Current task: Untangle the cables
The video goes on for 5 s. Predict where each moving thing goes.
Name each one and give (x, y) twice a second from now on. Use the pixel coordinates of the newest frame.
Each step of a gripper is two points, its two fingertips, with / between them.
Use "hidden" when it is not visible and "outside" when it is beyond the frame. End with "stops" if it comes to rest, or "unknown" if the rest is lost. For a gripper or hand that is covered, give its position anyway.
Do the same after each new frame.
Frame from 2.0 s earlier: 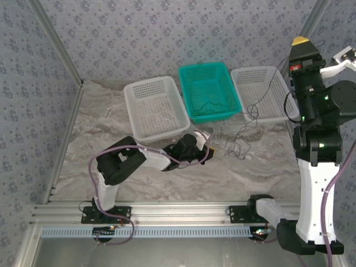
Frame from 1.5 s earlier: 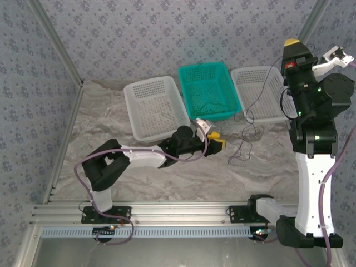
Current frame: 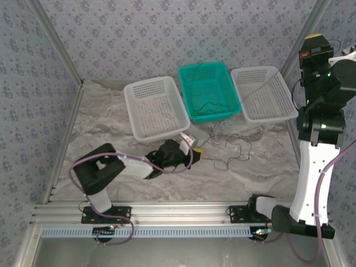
thin purple cable: (249, 95) (258, 82) (250, 78) hidden (266, 63) (259, 76) (256, 93) (258, 99) stops
thin purple cable: (217, 151) (182, 153) (168, 151) (167, 156) (170, 156) (171, 155) (171, 155) (175, 154) (179, 148) (182, 145) (185, 142)
thin purple cable: (238, 151) (214, 157) (199, 160) (196, 160) stops
robot's left gripper: (202, 152)/(202, 152) (162, 148)/(162, 148) (142, 153)/(142, 153) (138, 158)/(138, 158) (147, 147)/(147, 147) (148, 145)/(148, 145) (149, 146)/(149, 146) (155, 143)/(155, 143) (169, 129)/(169, 129) (179, 130)/(179, 130) (180, 130)/(180, 130)
robot's right gripper: (313, 36)/(313, 37) (335, 22)/(335, 23) (341, 1)/(342, 2) outside (330, 1)/(330, 2) (292, 28)/(292, 28) (267, 70)/(270, 73) (264, 63)/(278, 78) (205, 135)/(222, 126) (188, 144)/(202, 128) (194, 128)/(194, 127)

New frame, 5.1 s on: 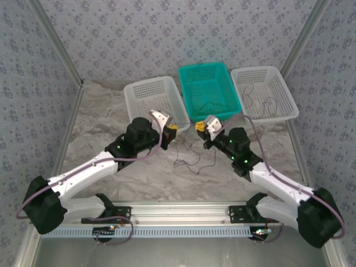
thin purple cable: (186, 141) (200, 133) (209, 122) (214, 108) (230, 90) (275, 73) (267, 60) (261, 88) (260, 97) stops
thin purple cable: (196, 158) (204, 154) (209, 154) (210, 156) (206, 155) (207, 156) (212, 154) stops
robot's left gripper: (177, 128)/(177, 128) (175, 128)/(179, 130) (175, 129)/(186, 134) (189, 133)/(200, 141) (203, 139)/(213, 147) (194, 144)/(201, 149) (192, 141)/(201, 147) (184, 140)/(194, 148) (182, 141)/(193, 148) (186, 136)/(197, 144) (187, 137)/(197, 145)
robot's right gripper: (196, 125)/(196, 125) (215, 108)/(215, 108) (230, 79)/(231, 79) (234, 55)/(234, 55) (260, 39)/(260, 39) (320, 14)/(320, 15) (306, 19)/(306, 19) (279, 49)/(283, 51) (267, 59)/(285, 70) (250, 106)/(263, 118) (217, 150)/(231, 163)

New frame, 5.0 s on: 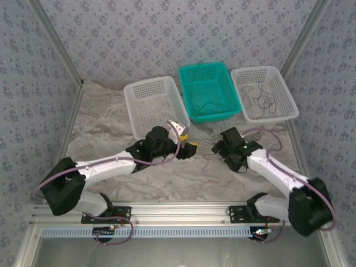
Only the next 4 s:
thin purple cable: (212, 154) (216, 154) (225, 144) (249, 105) (258, 100) (260, 100) stops
robot's left gripper: (187, 137)/(197, 145) (186, 137)/(197, 146) (192, 140)/(200, 150) (197, 135)/(205, 148) (183, 133)/(193, 146) (147, 131)/(166, 139) (105, 127)/(127, 125) (80, 144)/(98, 134) (96, 136)/(114, 132)
robot's right gripper: (217, 150)/(231, 163) (227, 160)/(230, 163) (237, 139)/(237, 140) (269, 90)/(270, 90) (271, 85)/(274, 87) (265, 85)/(278, 92) (253, 134)/(273, 140) (249, 131)/(268, 137) (241, 128)/(260, 130)

